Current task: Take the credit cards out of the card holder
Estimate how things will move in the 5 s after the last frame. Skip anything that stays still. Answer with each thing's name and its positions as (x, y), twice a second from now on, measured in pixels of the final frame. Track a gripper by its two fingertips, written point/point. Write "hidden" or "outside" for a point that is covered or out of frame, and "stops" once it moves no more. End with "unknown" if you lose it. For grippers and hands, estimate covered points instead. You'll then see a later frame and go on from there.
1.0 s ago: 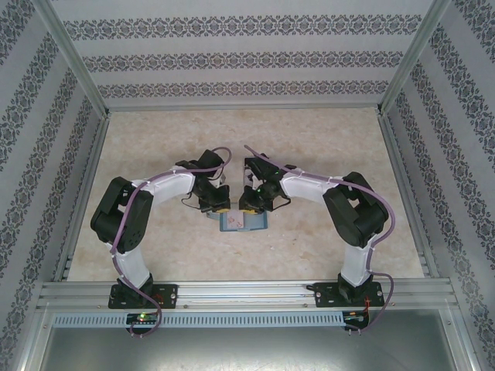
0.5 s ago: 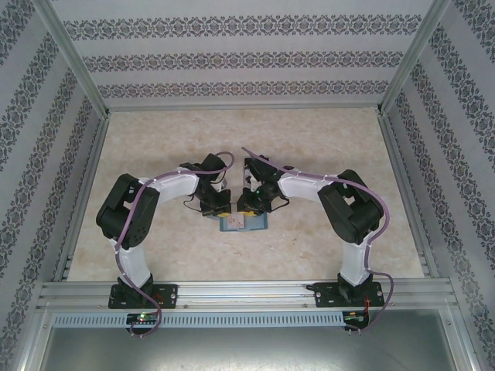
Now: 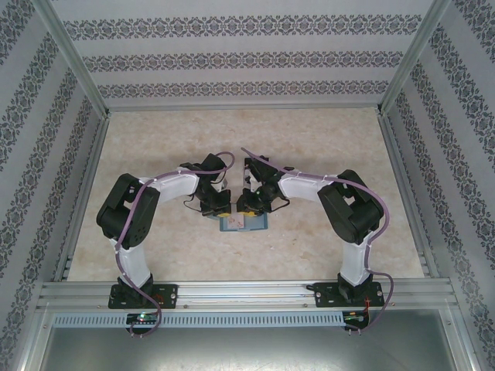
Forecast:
pink floral credit card: (235, 216) (235, 216) (235, 216) (246, 215) (256, 195) (267, 175) (263, 176) (259, 177) stops
robot's left gripper: (228, 215)/(228, 215) (228, 215)/(228, 215) (228, 215)/(228, 215) (228, 215)/(228, 215) (222, 215)/(222, 215) (218, 205)/(223, 204) (208, 205)/(213, 203) stops
robot's right gripper: (239, 212)/(245, 214) (239, 213)/(243, 214) (241, 212)/(241, 212) (251, 210)/(251, 210) (259, 197)/(260, 197) (270, 171)/(270, 171) (269, 165)/(269, 164) (260, 168)/(260, 167) (258, 165)/(258, 165) (258, 171)/(258, 170) (258, 167)/(258, 163)

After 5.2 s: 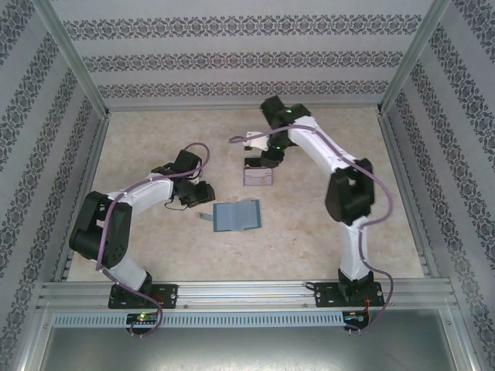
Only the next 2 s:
robot's left gripper: (203, 201)/(212, 199) (166, 177)/(193, 174) (137, 177)/(163, 172) (142, 176)/(168, 174) (144, 175)/(171, 174)
robot's right gripper: (266, 164)/(268, 156) (307, 163)/(330, 153) (326, 166)/(352, 166) (321, 169)/(347, 169) (321, 167)/(347, 167)

